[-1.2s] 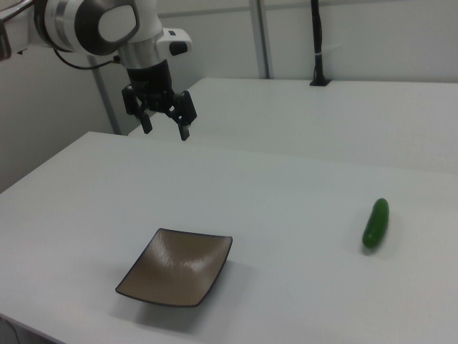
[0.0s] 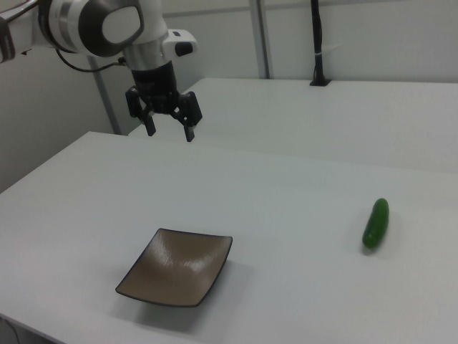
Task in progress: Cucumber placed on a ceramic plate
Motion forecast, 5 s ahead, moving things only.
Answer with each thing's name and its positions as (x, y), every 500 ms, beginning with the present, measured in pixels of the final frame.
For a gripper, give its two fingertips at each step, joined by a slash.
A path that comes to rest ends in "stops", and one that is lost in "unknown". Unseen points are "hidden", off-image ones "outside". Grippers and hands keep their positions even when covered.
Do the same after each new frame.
green cucumber: (376, 224) (376, 224) (376, 224) (376, 224) (376, 224) (376, 224) (375, 223) (373, 221) (363, 195) (293, 187) (238, 198)
gripper: (191, 140)/(156, 135) (244, 134)/(209, 131) (310, 149)/(276, 144) (360, 177)/(326, 171) (387, 206)/(353, 199) (390, 225)/(358, 217) (389, 230)/(360, 223) (384, 230)/(368, 226) (372, 202)/(356, 199) (305, 187)/(288, 184) (240, 199)/(223, 196)

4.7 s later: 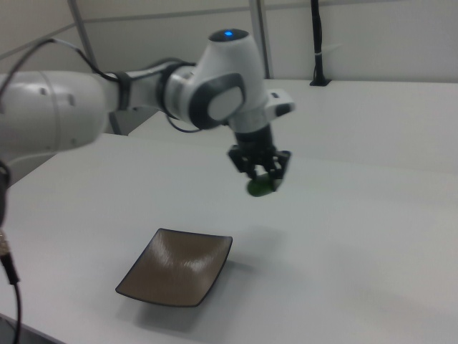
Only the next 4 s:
green cucumber: (264, 184) (220, 208) (195, 232) (185, 257) (180, 269) stops
gripper: (274, 190)/(257, 187) (224, 214)/(207, 210) (200, 238)/(182, 235) (188, 250)/(171, 247) (194, 249)/(164, 244) (191, 210)/(156, 203) (178, 150)/(144, 144) (172, 141)/(142, 131) (193, 138)/(160, 134)

